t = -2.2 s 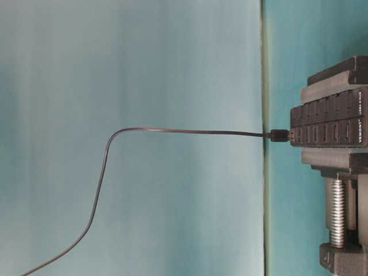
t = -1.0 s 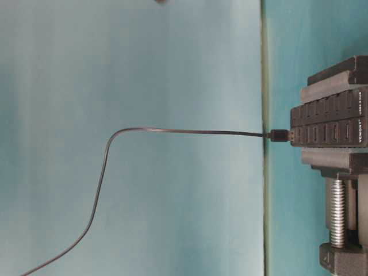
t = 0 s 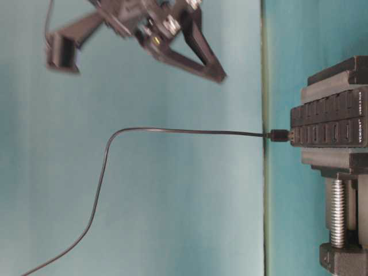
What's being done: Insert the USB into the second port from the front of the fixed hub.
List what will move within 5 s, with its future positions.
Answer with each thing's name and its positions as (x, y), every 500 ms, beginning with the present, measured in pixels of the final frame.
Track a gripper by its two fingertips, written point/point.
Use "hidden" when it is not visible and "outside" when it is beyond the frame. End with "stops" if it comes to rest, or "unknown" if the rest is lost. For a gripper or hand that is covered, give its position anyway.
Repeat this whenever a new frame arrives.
black USB plug with cable: (281, 136) (281, 136) (281, 136) (281, 136) (281, 136) (281, 136) (281, 136) (281, 136) (281, 136) (279, 135) (265, 134)
black robot gripper: (223, 79)/(221, 78) (238, 93)/(236, 91) (253, 106)/(252, 105) (261, 115)/(259, 114) (263, 120)/(258, 118) (272, 128)/(259, 125) (281, 136)/(260, 132) (282, 139)/(264, 135) (278, 139)/(271, 136) (274, 138)/(271, 135) (259, 137)/(256, 134)

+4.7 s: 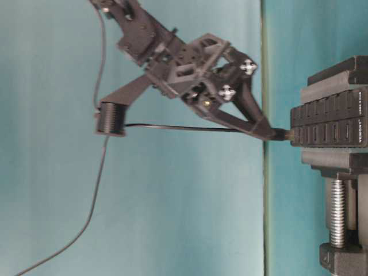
black USB plug with cable: (278, 135) (256, 133) (244, 133) (252, 132) (258, 133) (268, 134) (283, 135) (307, 133) (307, 135) (307, 135) (310, 133)
black robot gripper: (273, 137)/(270, 135) (250, 136)/(247, 134) (237, 137)/(235, 134) (243, 136)/(241, 133) (249, 136)/(247, 133) (258, 138)/(256, 135) (273, 139)/(270, 136) (298, 139)/(295, 135) (298, 140)/(294, 137) (298, 140)/(295, 136) (300, 138)/(297, 134)

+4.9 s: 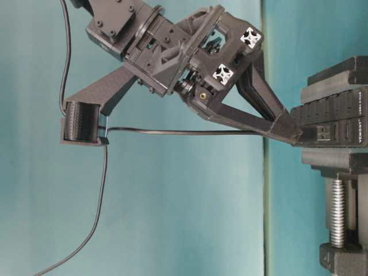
black USB plug with cable: (309, 133) (314, 129) (315, 133) (317, 134) (320, 134) (321, 134) (322, 133) stops
black robot gripper: (300, 139)/(296, 135) (304, 135)/(301, 132) (306, 139)/(302, 135) (309, 139)/(305, 136) (311, 140)/(308, 136) (313, 139)/(309, 135) (314, 139)/(311, 135) (316, 139)/(312, 136) (317, 139)/(313, 135) (319, 139)/(314, 135) (323, 138)/(314, 134)

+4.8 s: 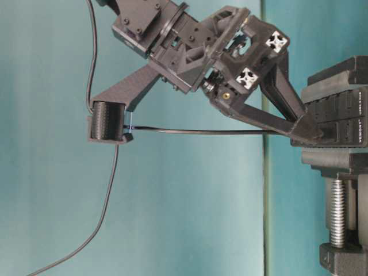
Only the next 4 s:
black robot gripper: (320, 139)/(315, 135) (328, 136)/(311, 133) (336, 133)/(307, 131) (308, 124)/(282, 122) (287, 104)/(265, 107) (282, 98)/(262, 102) stops

